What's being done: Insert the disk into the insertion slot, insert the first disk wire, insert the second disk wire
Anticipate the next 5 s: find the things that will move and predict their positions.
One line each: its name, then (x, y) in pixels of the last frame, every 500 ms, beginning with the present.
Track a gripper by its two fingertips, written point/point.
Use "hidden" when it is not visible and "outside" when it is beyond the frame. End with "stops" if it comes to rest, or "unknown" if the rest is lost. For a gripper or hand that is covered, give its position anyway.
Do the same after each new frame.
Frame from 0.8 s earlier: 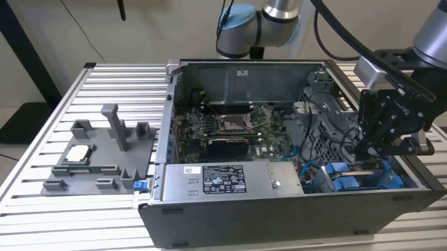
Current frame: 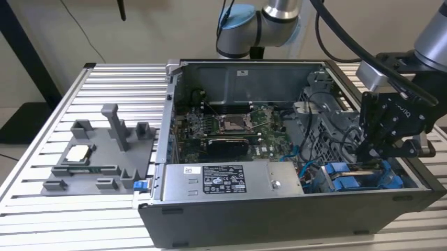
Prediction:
gripper: (362, 155)/(364, 158) (362, 156)/(364, 159) (362, 156)/(364, 159) (363, 157)/(365, 160) (363, 157)/(365, 160) (362, 158)/(363, 161) (360, 160)/(362, 163) (358, 159)/(363, 166) (363, 153)/(367, 159) (368, 145)/(372, 152) (372, 140)/(377, 146)

